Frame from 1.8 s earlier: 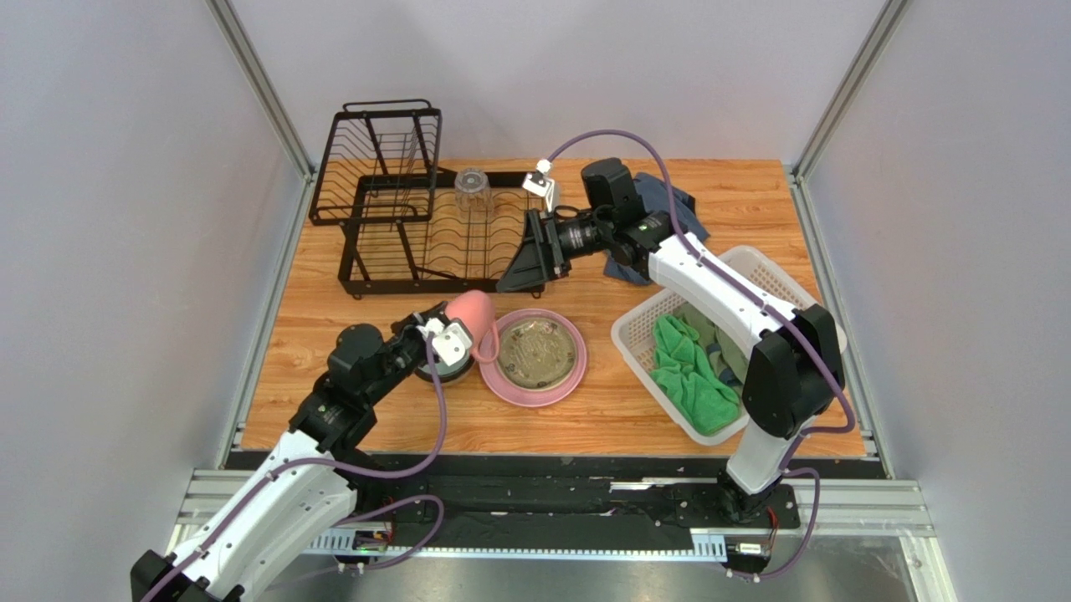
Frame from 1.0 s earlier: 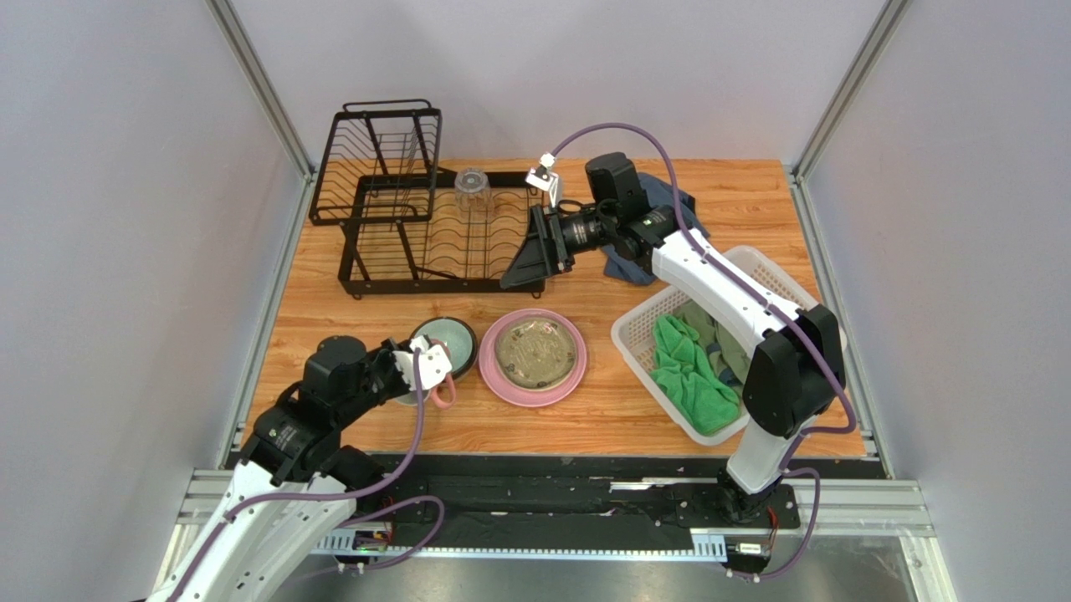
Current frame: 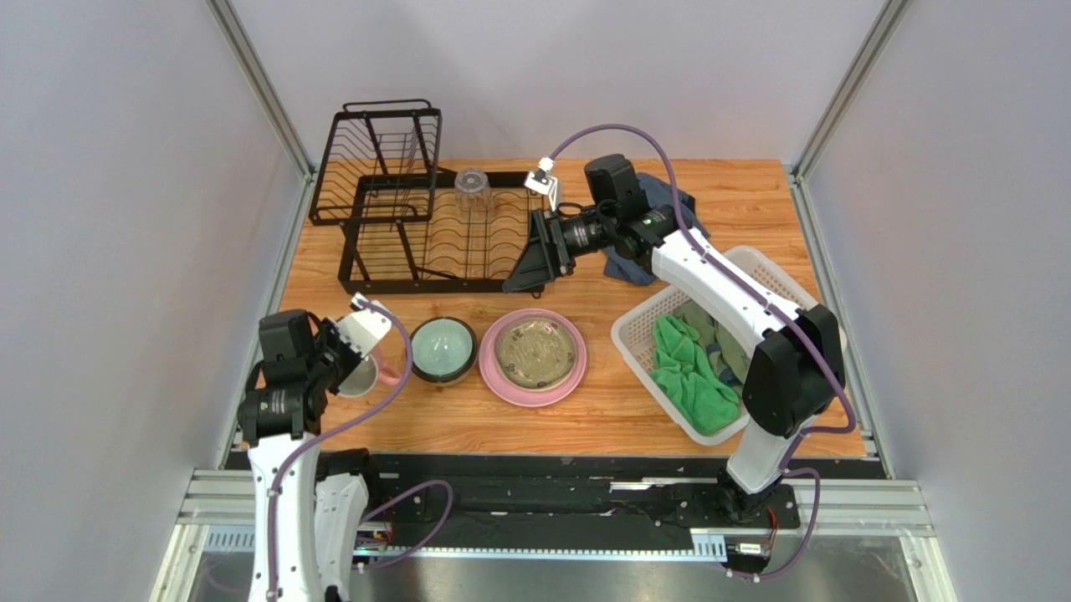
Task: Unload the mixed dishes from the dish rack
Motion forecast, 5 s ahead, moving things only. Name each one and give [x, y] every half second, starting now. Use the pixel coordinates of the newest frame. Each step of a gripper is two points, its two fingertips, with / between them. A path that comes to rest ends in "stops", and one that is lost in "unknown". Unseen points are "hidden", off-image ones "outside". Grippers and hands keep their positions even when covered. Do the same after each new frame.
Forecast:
pink mug: [358, 373] [327, 353] [310, 350] stops
robot's left gripper: [339, 351]/[342, 353] [309, 345]/[313, 347] [292, 351]/[295, 352] [292, 351]/[295, 352] [290, 351]/[299, 353] [281, 341]/[301, 345] [266, 310]/[296, 319] [260, 282]/[306, 297] [267, 276]/[314, 292] [263, 278]/[310, 292] [257, 275]/[304, 288]
robot's right gripper: [504, 288]/[512, 285] [506, 292]/[515, 289] [507, 294]/[516, 291] [506, 294]/[516, 290] [505, 294]/[515, 292] [505, 295]/[515, 292] [501, 281]/[517, 275] [495, 228]/[527, 208] [496, 217]/[525, 188] [479, 210]/[504, 178] [468, 201]/[490, 167]

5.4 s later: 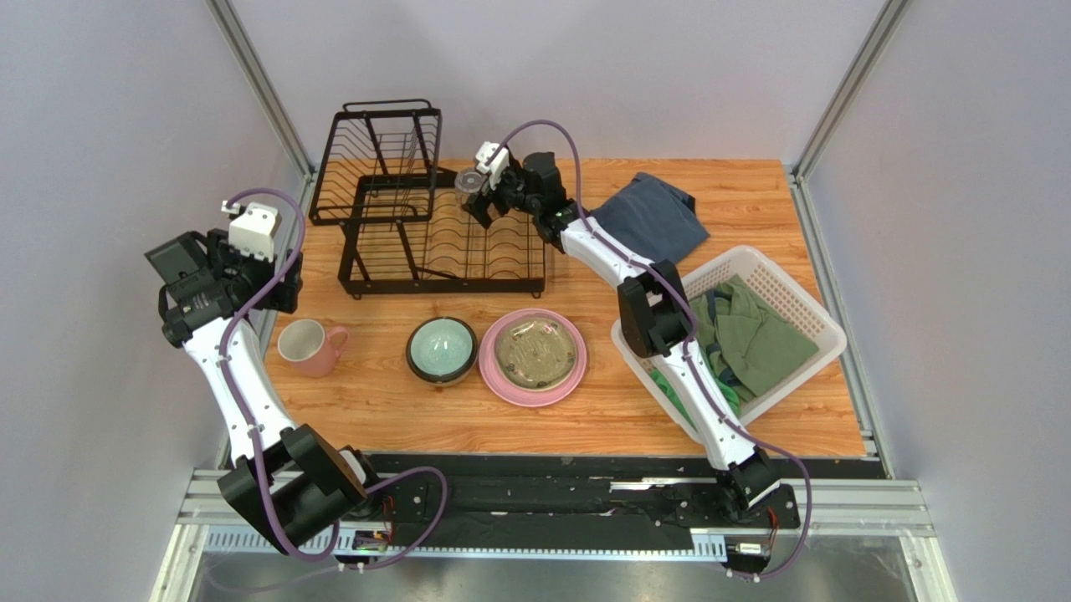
clear drinking glass: [474, 194] [471, 196] [469, 196] [473, 196] [484, 201] [490, 207] stops
robot's right gripper: [464, 207]/[485, 173] [462, 211]/[482, 177] [463, 202]/[479, 177] [469, 200]/[483, 179] [482, 205]/[495, 187] [488, 211]/[502, 193] [491, 223]/[513, 196] [483, 209]/[508, 176] [480, 226]/[501, 194] [477, 226]/[495, 196] [478, 225]/[493, 200]

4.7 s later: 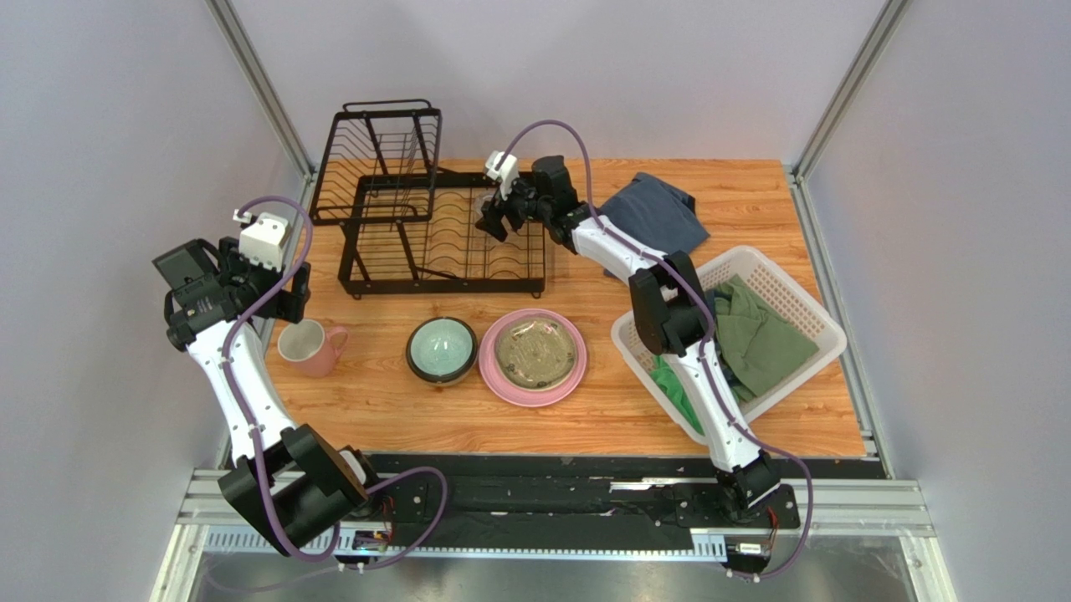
clear drinking glass: [494, 212] [494, 212] [496, 205] [502, 200] [512, 210] [510, 229] [499, 226] [492, 234] [489, 237] [482, 252] [460, 284]
robot's left gripper: [263, 279]/[308, 293] [265, 278]/[310, 293] [273, 275]/[318, 292] [323, 266]/[362, 291] [392, 266]/[423, 304] [430, 233]/[460, 269] [455, 223]/[484, 258] [475, 217]/[494, 239] [475, 223]/[475, 223] [464, 237]/[464, 237] [454, 257]/[454, 257]
robot's right gripper: [478, 225]/[493, 199] [480, 226]/[495, 200] [481, 210]/[500, 186] [487, 193]/[511, 175] [503, 192]/[527, 191] [498, 207]/[516, 219] [491, 201]/[504, 215] [479, 210]/[489, 226] [476, 209]/[487, 233] [472, 217]/[485, 242] [478, 212]/[490, 232]

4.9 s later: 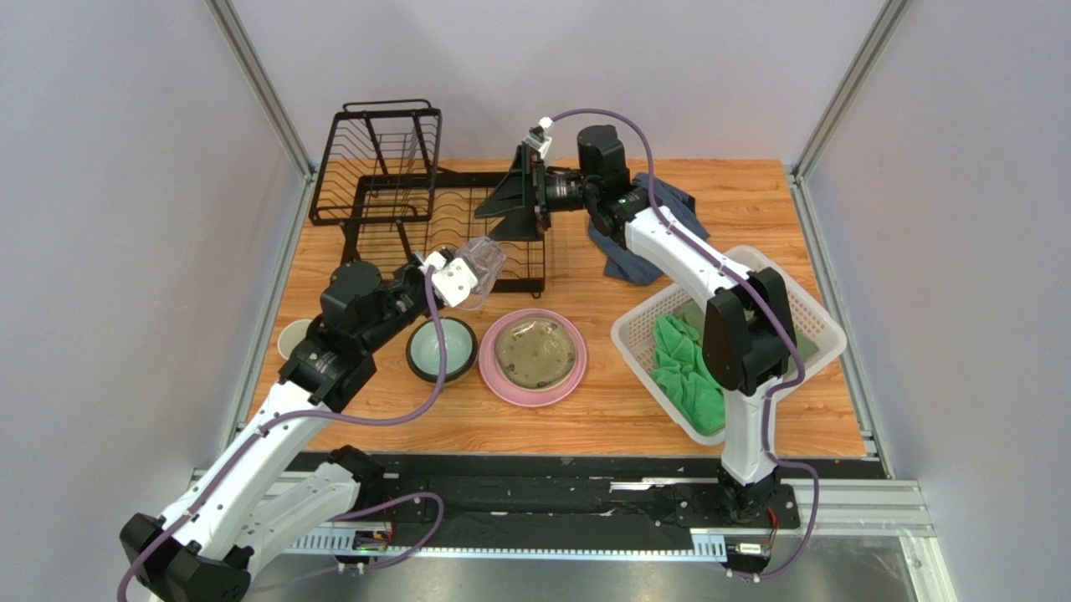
clear drinking glass: [475, 271] [414, 326] [379, 357] stops
robot's left gripper: [459, 256]/[459, 256] [409, 286]/[409, 286] [361, 339]/[361, 339] [362, 343]/[362, 343] [362, 340]/[362, 340] [366, 341]/[366, 341] [367, 341]/[367, 341] [367, 339]/[368, 341] [365, 334]/[368, 342] [356, 312]/[366, 330] [337, 254]/[372, 285]
robot's right gripper: [476, 213]/[489, 234] [481, 213]/[495, 232] [482, 216]/[496, 234] [483, 218]/[497, 235] [484, 219]/[498, 235] [484, 219]/[498, 235] [484, 220]/[498, 236] [484, 220]/[499, 236] [484, 220]/[499, 236] [486, 227]/[503, 241] [513, 216]/[546, 212]

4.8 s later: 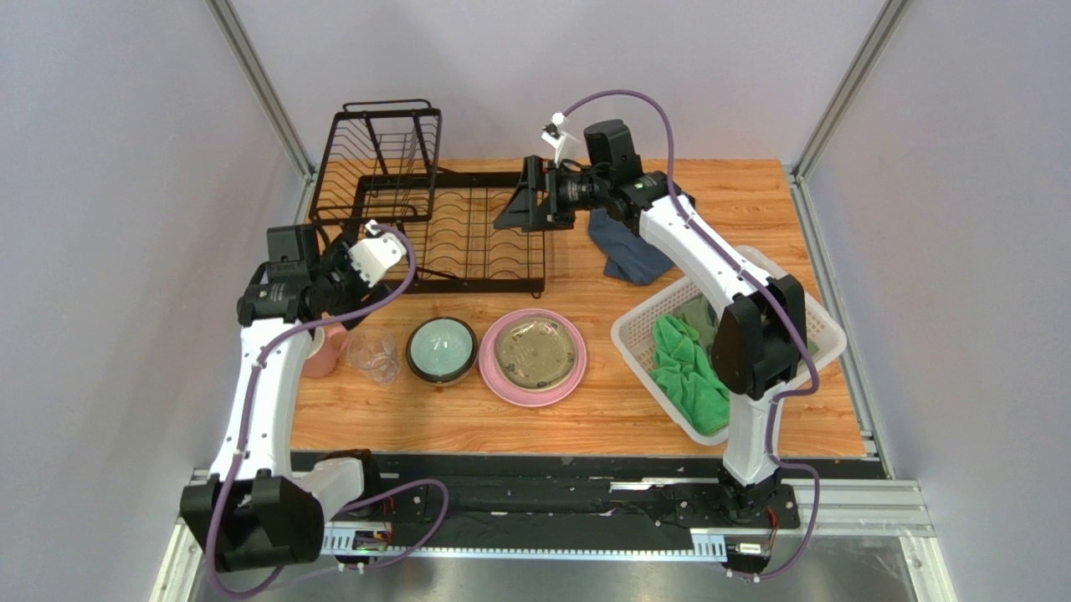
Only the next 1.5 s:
robot's left gripper: [346, 275]/[370, 305] [329, 228]/[374, 253] [316, 197]/[366, 209] [313, 191]/[363, 202]
robot's right gripper: [497, 223]/[523, 227] [565, 197]/[611, 182] [621, 178]/[676, 166] [632, 178]/[687, 169]

